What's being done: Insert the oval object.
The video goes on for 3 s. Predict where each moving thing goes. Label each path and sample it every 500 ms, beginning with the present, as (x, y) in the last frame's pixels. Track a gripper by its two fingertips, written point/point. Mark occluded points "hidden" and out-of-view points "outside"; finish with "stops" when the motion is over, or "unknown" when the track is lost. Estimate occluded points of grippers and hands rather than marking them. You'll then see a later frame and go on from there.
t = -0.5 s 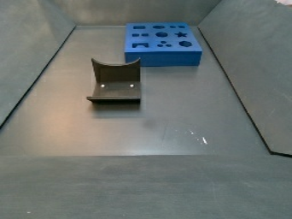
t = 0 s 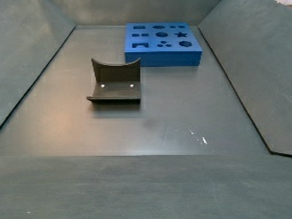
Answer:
light blue oval peg: hidden hidden (158, 1) (158, 3) (159, 4) (160, 8) (160, 12)
robot gripper: outside outside outside (159, 1)/(158, 0) (158, 3)/(160, 1) (158, 9)/(162, 7) (158, 13)/(162, 11)

